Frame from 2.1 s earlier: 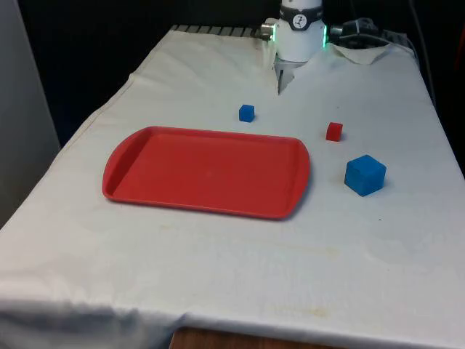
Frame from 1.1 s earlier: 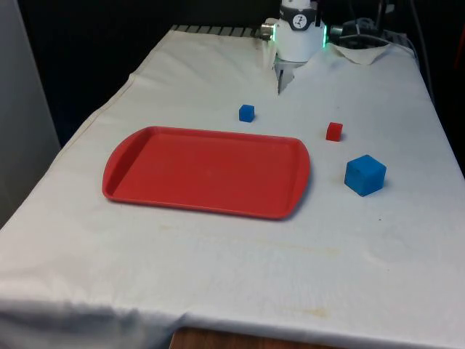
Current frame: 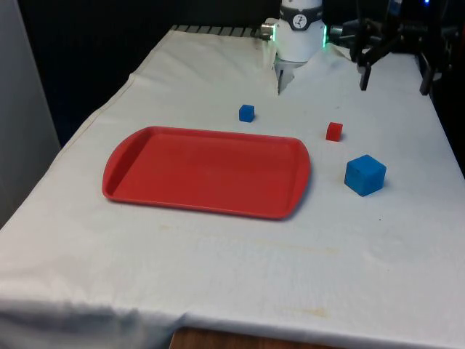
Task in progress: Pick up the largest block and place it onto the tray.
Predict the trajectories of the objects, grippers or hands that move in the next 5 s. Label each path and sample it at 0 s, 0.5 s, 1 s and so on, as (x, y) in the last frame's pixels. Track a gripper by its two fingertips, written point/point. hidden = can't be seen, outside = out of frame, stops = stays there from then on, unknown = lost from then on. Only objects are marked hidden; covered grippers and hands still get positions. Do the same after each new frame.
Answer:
large blue cube: (365, 175) (365, 175) (365, 175) (365, 175) (365, 175) (364, 176) (362, 176) (364, 174) (368, 153) (355, 139) (327, 132)
black two-finger gripper: (363, 90)/(424, 95) (363, 105)/(421, 107) (363, 128)/(417, 127) (354, 147)/(405, 144) (344, 160)/(392, 157) (346, 171)/(385, 165) (348, 181)/(377, 174) (349, 179)/(379, 171) (351, 159)/(383, 151) (337, 144)/(370, 137) (310, 137)/(343, 133)

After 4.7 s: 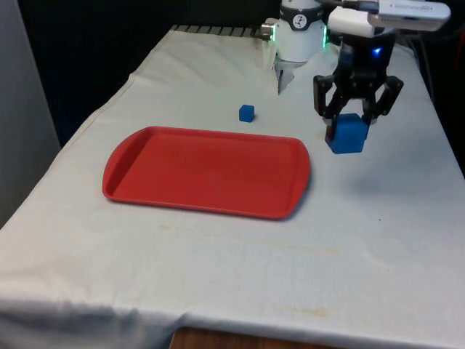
large blue cube: (347, 134) (313, 131) (290, 128) (269, 124) (248, 121) (230, 123) (216, 130) (211, 149) (209, 159) stops
black two-finger gripper: (330, 139)/(363, 132) (297, 136)/(330, 133) (274, 133)/(306, 131) (253, 129)/(285, 130) (232, 124)/(264, 128) (215, 127)/(246, 130) (201, 135)/(232, 137) (196, 153)/(226, 154) (188, 157)/(227, 159) (184, 155)/(232, 157) (180, 141)/(231, 142)

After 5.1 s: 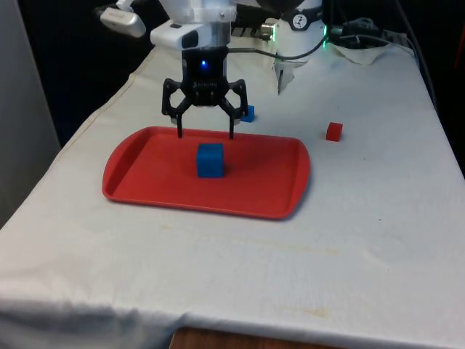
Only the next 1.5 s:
black two-finger gripper: (179, 137)/(231, 139) (176, 119)/(230, 119) (173, 112)/(227, 112) (172, 111)/(226, 111)

